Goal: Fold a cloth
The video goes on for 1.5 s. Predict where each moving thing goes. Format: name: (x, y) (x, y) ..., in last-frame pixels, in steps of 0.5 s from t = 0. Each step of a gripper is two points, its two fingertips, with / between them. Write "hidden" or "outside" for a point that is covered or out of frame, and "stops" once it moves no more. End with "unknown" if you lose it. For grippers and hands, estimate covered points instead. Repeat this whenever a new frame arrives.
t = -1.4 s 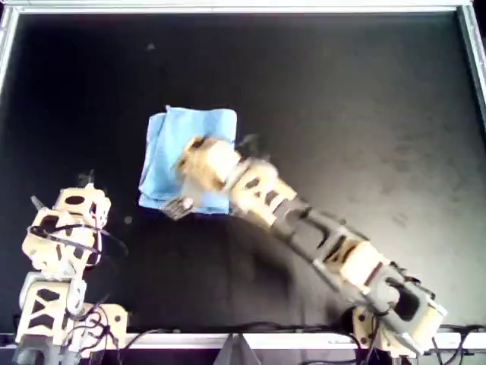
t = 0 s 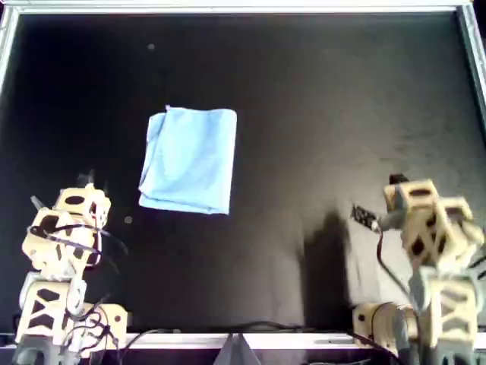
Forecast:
left gripper: (92, 172)/(106, 184) (94, 182)/(104, 190) (96, 209)/(101, 209) (94, 225)/(99, 225)
right gripper: (392, 178)/(399, 176) (374, 192)/(381, 190) (371, 207)/(377, 205) (369, 223)/(374, 221)

